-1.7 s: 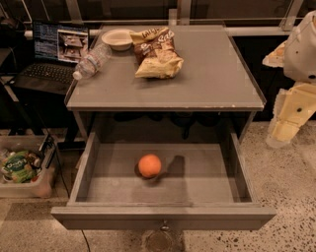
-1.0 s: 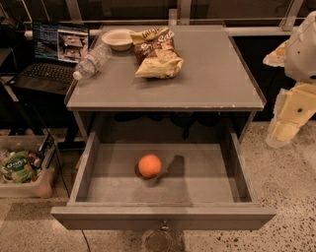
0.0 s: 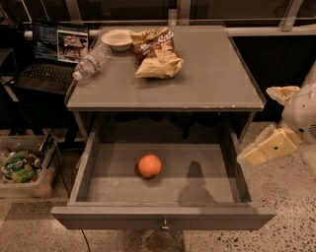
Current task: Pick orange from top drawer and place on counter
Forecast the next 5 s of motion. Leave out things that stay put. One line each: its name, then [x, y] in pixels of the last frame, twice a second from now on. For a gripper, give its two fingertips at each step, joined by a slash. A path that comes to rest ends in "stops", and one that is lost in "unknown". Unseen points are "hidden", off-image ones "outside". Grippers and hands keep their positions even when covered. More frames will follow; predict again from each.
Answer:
robot gripper: [239, 160]/[268, 91] [233, 152]/[266, 88] [226, 143]/[265, 86] [215, 154]/[256, 103] [200, 164]/[241, 121] [192, 167]/[231, 126] [184, 169]/[221, 131] [174, 171]/[209, 135] [159, 172]/[191, 137] [147, 174]/[177, 139] [139, 176]/[169, 142]

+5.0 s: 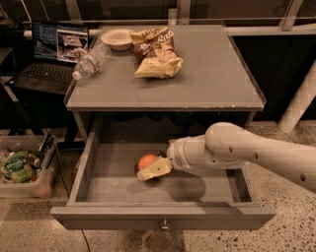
orange: [150, 166] [150, 166] [150, 166] [150, 164] [151, 164] [151, 162] [150, 159] [151, 155] [152, 141] [150, 128] [154, 118]
robot gripper: [139, 176]/[169, 142] [138, 180]/[167, 148] [137, 181]/[164, 150] [140, 174]/[154, 156] [141, 171]/[151, 157] [141, 169]/[150, 156] [139, 167]/[149, 153] [139, 164]/[150, 148] [138, 151]/[150, 132] [136, 139]/[149, 119] [139, 129]/[153, 109]

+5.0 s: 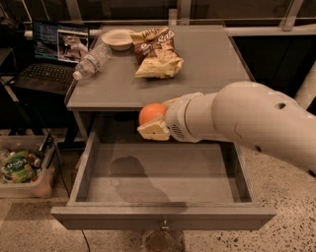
orange: [154, 118] [168, 98] [172, 81] [171, 65] [171, 59] [177, 57] [195, 57] [207, 58] [203, 64] [198, 70] [196, 72]
robot gripper: [139, 129]/[153, 109] [153, 110]/[167, 89] [157, 94]/[172, 72] [157, 78]/[172, 56] [158, 72]/[172, 49] [164, 70]/[178, 48] [182, 68]/[196, 47] [195, 68]/[207, 48] [192, 73]/[204, 55] [187, 79]/[199, 63] [185, 81]/[197, 65]

